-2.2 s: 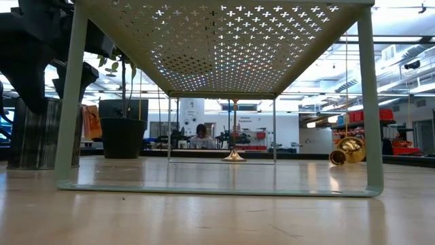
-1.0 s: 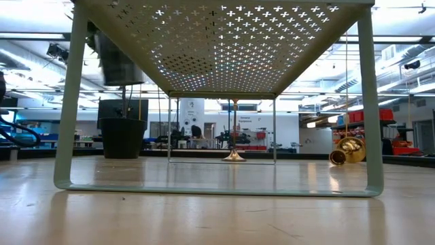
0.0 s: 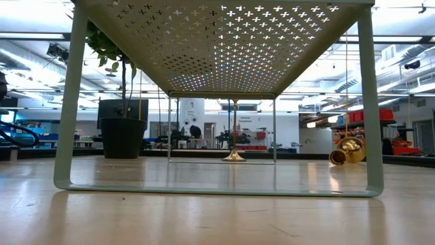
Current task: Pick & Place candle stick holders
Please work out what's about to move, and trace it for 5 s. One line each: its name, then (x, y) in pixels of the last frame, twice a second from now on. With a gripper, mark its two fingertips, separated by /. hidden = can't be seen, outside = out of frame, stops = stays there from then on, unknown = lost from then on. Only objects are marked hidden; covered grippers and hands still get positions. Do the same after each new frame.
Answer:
robot's left gripper: (172, 44)/(168, 35) (186, 42)/(183, 28) (189, 48)/(186, 30) (194, 45)/(191, 25) (193, 46)/(192, 24) (182, 45)/(180, 24) (123, 15)/outside outside outside outside outside

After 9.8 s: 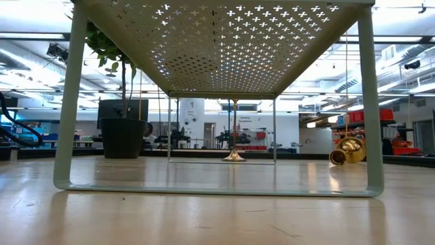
robot's left gripper: outside outside outside outside outside outside outside outside outside (93, 38)/(57, 8) (110, 54)/(86, 26)

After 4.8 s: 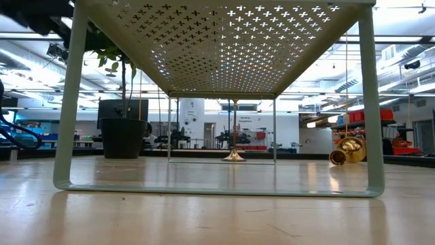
brass candlestick holder: (235, 128) (235, 128) (235, 128) (235, 128) (235, 128) (235, 128) (235, 128) (235, 128) (235, 128) (226, 128) (228, 128)
robot's left gripper: (108, 48)/(79, 17) (104, 57)/(70, 25) (105, 58)/(74, 27) stops
robot's right gripper: outside outside outside outside outside/(222, 9) (245, 58)/(256, 58) (231, 96)/(244, 99) (224, 100)/(240, 102) (228, 101)/(238, 102) (232, 101)/(232, 101) (231, 104)/(236, 105)

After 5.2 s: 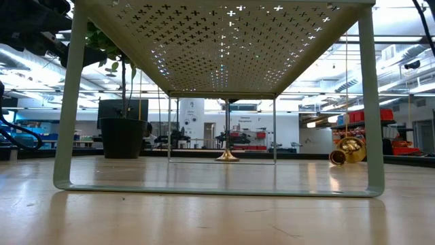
robot's right gripper: (221, 95)/(229, 99) (210, 102)/(221, 106) (216, 105)/(217, 105) (230, 61)/(231, 61) (245, 7)/(245, 8) (240, 5)/(241, 5) (237, 18)/(239, 19) (236, 17)/(241, 20) (238, 20)/(251, 28) (300, 37)/(306, 42) (333, 51)/(334, 51)

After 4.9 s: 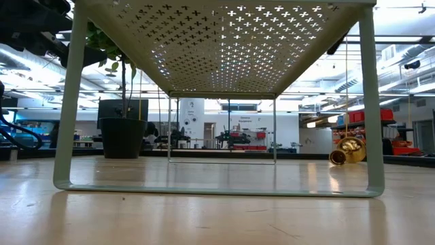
brass candlestick holder: (347, 152) (347, 152) (347, 152) (347, 152) (347, 152) (349, 153) (349, 140) (345, 120) hidden hidden hidden
robot's right gripper: (328, 48)/(330, 48) (369, 83)/(361, 79) (358, 116)/(338, 109) (365, 143)/(342, 136) (354, 155)/(334, 147) (351, 160)/(341, 156) (357, 154)/(357, 154) (322, 83)/(322, 83) outside outside outside

